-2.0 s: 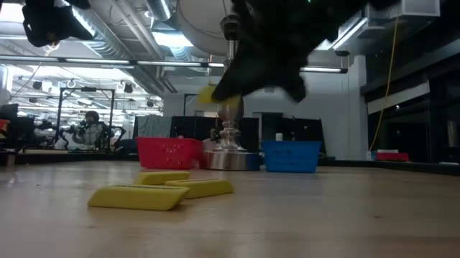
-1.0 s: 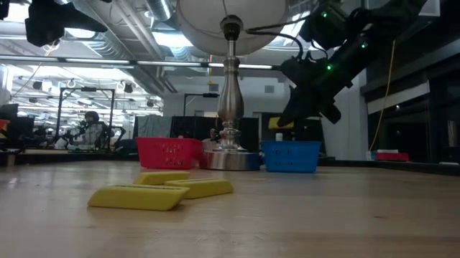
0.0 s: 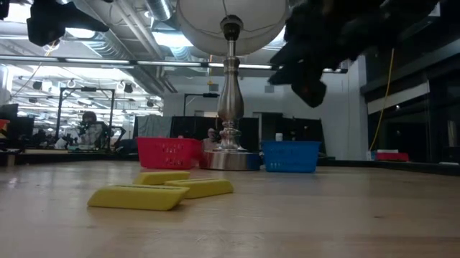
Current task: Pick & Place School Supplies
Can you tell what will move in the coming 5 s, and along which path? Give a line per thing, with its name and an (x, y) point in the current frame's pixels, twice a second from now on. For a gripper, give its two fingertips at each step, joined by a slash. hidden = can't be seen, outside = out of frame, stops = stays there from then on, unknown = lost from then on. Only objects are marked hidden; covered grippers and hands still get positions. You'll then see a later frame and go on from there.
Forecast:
yellow eraser: (199, 188) (199, 188) (199, 188) (199, 188) (201, 187) (212, 182) (223, 177) (255, 117) (284, 129) hidden hidden
robot's left gripper: (109, 29)/(113, 2) (104, 32)/(107, 6) (98, 30)/(100, 0) (95, 30)/outside (95, 30)/outside (97, 30)/(100, 0) (102, 30)/(104, 1) (105, 29)/(107, 2) (108, 28)/(111, 2) (108, 28)/(111, 2) (107, 31)/(110, 5)
robot's right gripper: (268, 66)/(267, 83) (267, 50)/(257, 58) (183, 126)/(176, 130) (218, 161)/(194, 158) (215, 196)/(198, 188) (203, 190)/(200, 189) (213, 182)/(215, 183) (255, 98)/(258, 98) (289, 129)/(292, 126) (285, 129)/(290, 125) (262, 62)/(260, 87)

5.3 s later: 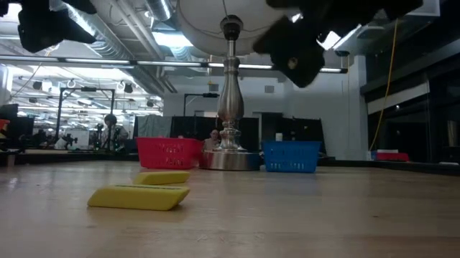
yellow eraser: (138, 197) (138, 197) (138, 197) (138, 197) (138, 197) (165, 188) (233, 141) (267, 127) (287, 119) hidden hidden
robot's left gripper: (96, 41)/(97, 15) (86, 22)/outside outside outside outside outside outside outside outside outside outside
robot's right gripper: (265, 17)/(253, 57) outside/(161, 42) (126, 118)/(156, 135) (145, 177)/(172, 175) (145, 204)/(172, 197) (161, 194)/(171, 193) (234, 139)/(242, 138) (276, 111)/(280, 107) (293, 110)/(297, 108) (289, 108)/(299, 106) (216, 36)/(224, 60)

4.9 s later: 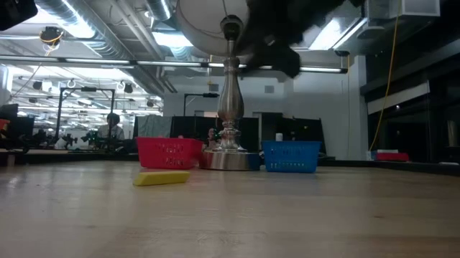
yellow eraser: (161, 178) (161, 178) (161, 178) (161, 178) (160, 177) (159, 178) (160, 178) (199, 159) (247, 134) (286, 119) (288, 132)
robot's right gripper: (233, 63)/(243, 78) (194, 57)/(192, 70) (151, 122)/(151, 126) (162, 143)/(159, 145) (169, 169)/(165, 167) (170, 180)/(168, 176) (168, 182)/(172, 181) (184, 111)/(194, 115) (269, 94)/(275, 93) (283, 114)/(287, 115) (281, 108)/(288, 112)

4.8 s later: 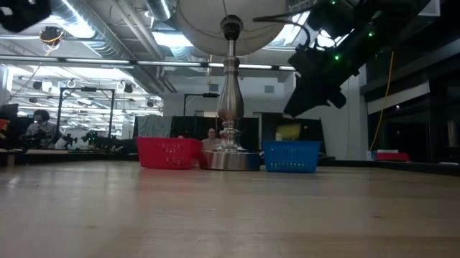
robot's left gripper: outside (135, 0)/outside (149, 78)/(141, 63) (134, 95)/(125, 83) (127, 71)/(120, 60) stops
robot's right gripper: (285, 113)/(291, 115) (274, 84)/(280, 91) (285, 44)/(291, 56) (292, 29)/(297, 44) (302, 23)/(307, 37) (376, 60)/(378, 76) (323, 95)/(329, 100) (329, 70)/(323, 79) (350, 82)/(343, 88) (371, 57)/(362, 63) (378, 69)/(371, 72)

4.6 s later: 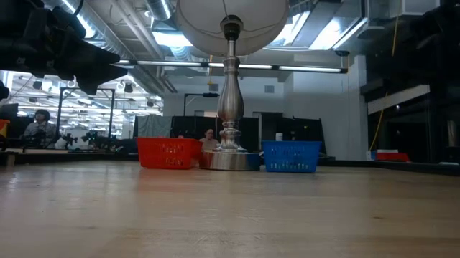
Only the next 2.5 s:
robot's right gripper: (377, 63)/(367, 68) (376, 70)/(370, 73) (364, 75)/(361, 78) stops

